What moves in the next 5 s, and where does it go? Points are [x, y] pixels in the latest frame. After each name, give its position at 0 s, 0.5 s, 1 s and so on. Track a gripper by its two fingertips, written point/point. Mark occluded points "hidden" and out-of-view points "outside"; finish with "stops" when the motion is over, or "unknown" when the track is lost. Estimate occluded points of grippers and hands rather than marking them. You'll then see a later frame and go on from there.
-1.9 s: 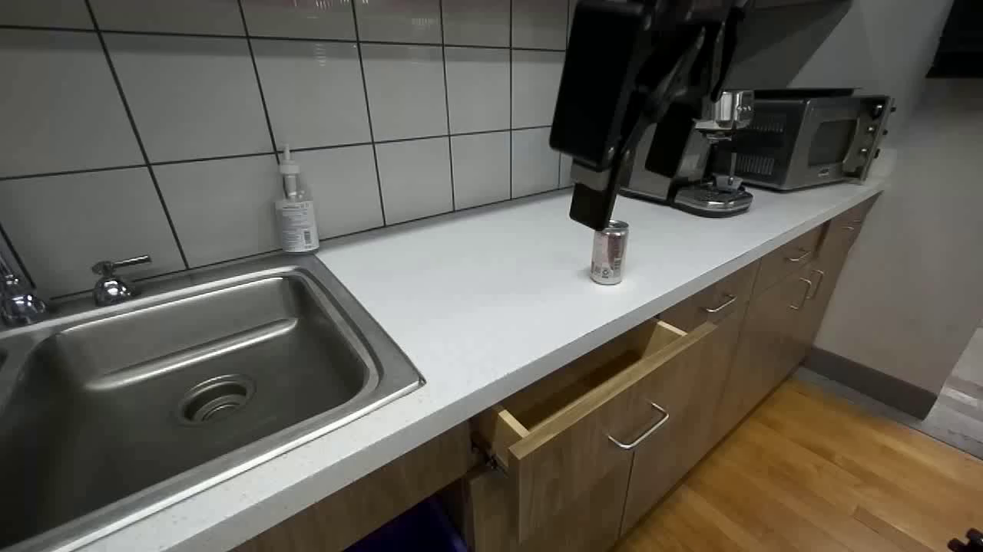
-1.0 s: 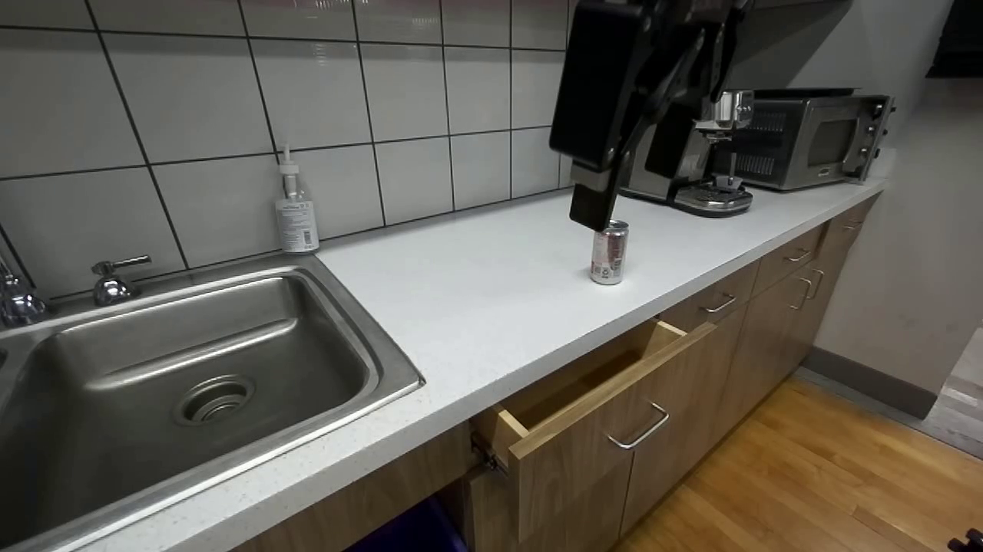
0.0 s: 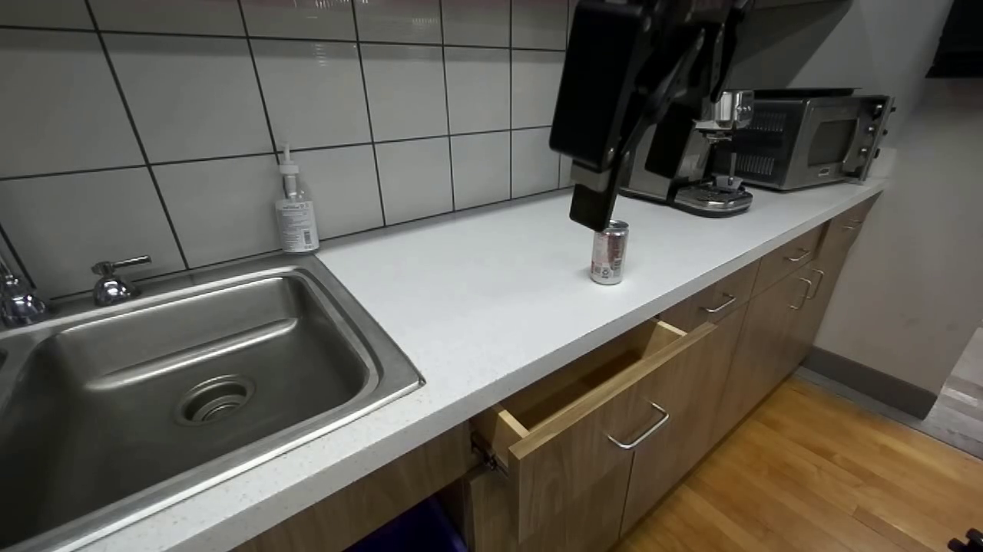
gripper: [650, 170]/[589, 218] [653, 173]/[591, 221] [670, 190]/[596, 228] [697, 207]/[617, 230] [726, 232]/[642, 241] [734, 271]/[648, 264] [732, 291]/[652, 273] [739, 306]/[662, 285] [726, 311]/[655, 289] [707, 337]/[641, 314] [692, 353]/[629, 331]

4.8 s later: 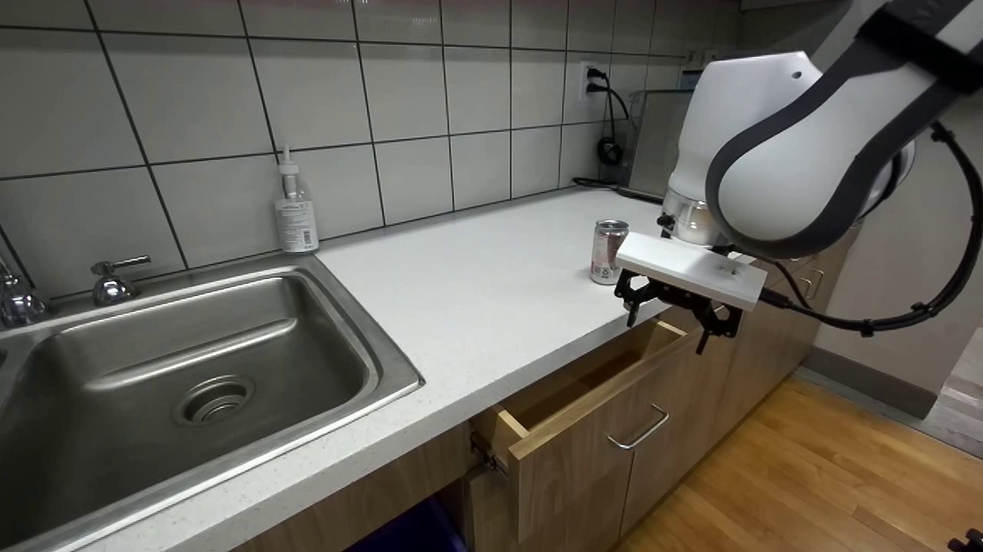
gripper: [697, 347]/[633, 325] [689, 352]/[626, 331] [690, 355]/[627, 334] [678, 370]/[619, 343] [679, 388]/[623, 357] [678, 393]/[623, 361] [680, 405]/[626, 372] [680, 410]/[625, 377] [682, 413]/[626, 378] [687, 422]/[631, 386] [697, 432]/[639, 396]

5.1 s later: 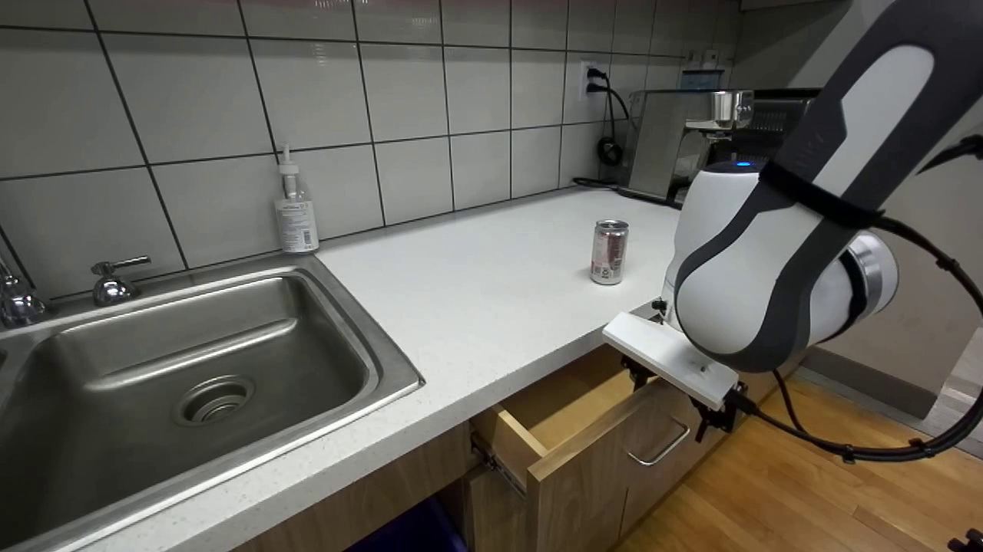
wooden drawer with metal handle: [601, 419] [611, 424] [620, 430] [629, 435] stops
gripper: [699, 434]/[640, 398] [713, 449]/[650, 412] [731, 461]/[664, 421] [746, 475]/[676, 432] [754, 478]/[682, 435] [757, 462]/[686, 421] [759, 445]/[687, 404] [762, 426]/[687, 388] [774, 396]/[695, 363] [777, 347]/[699, 317] [776, 319]/[698, 293]

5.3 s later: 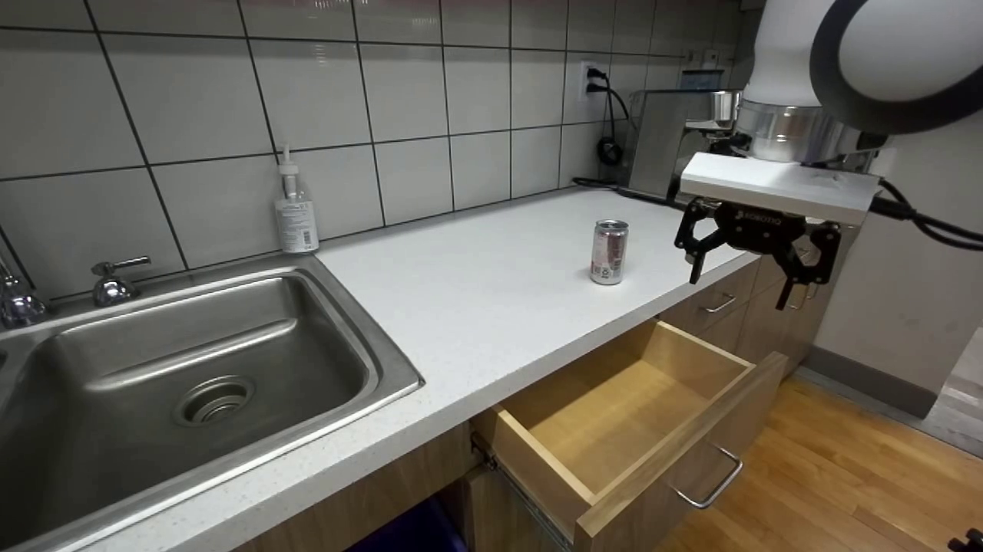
gripper: [777, 303]/[697, 282] [777, 298]/[697, 279] [777, 299]/[697, 279] [771, 262]/[697, 243] [754, 223]/[686, 204] [737, 204]/[673, 189] [732, 186]/[671, 175] [720, 184]/[661, 174] [719, 183]/[661, 174] [712, 176]/[655, 169] [695, 178]/[640, 174]

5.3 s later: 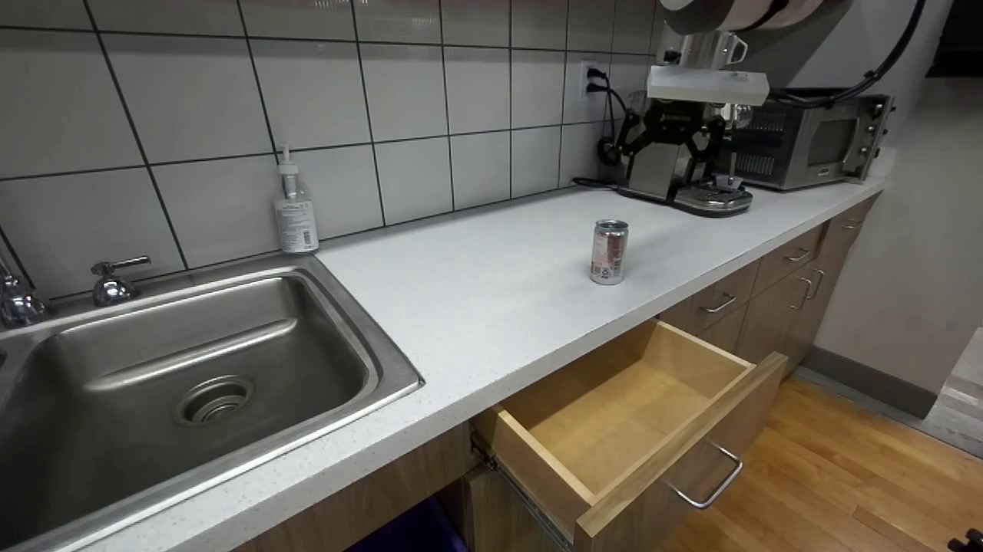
gripper: [685, 182]/[631, 178] [665, 191]/[613, 189] [653, 201]/[602, 200] [647, 215]/[597, 215] [643, 225]/[593, 227] [645, 231]/[594, 233] [647, 232]/[597, 234] [638, 237]/[605, 238] [637, 237]/[605, 238] [632, 239]/[600, 242] [633, 242]/[601, 246]

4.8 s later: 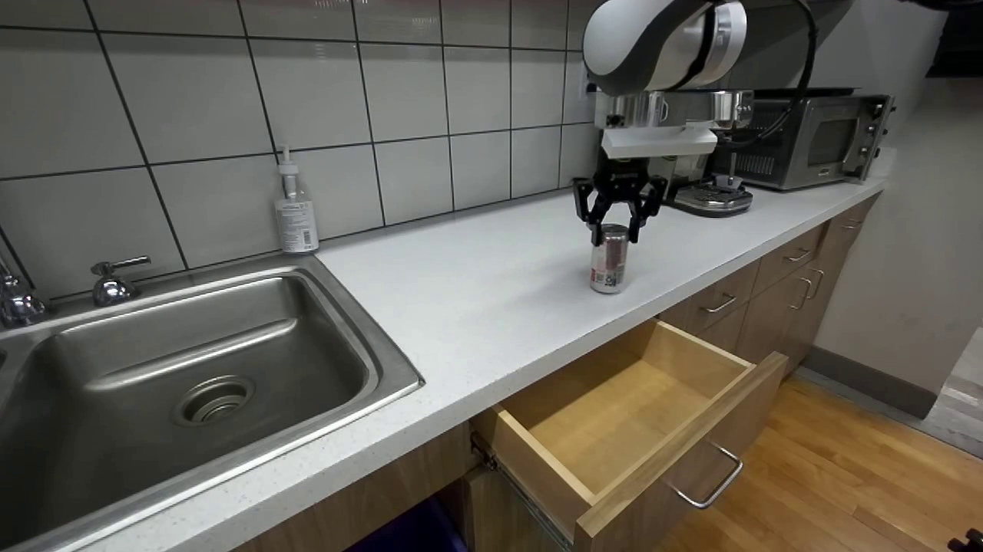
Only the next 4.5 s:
silver soda can: [610, 259] [613, 265] [619, 274] [628, 287] [635, 304] [639, 319] [644, 334] [635, 346] [626, 359] [621, 371]
gripper: [632, 241]/[600, 244] [637, 245]/[604, 250] [643, 251]/[610, 257] [653, 265]/[620, 273] [659, 281]/[626, 291] [664, 296]/[633, 308] [666, 311]/[636, 325] [656, 324]/[627, 338] [647, 338]/[619, 352] [641, 350]/[614, 364]

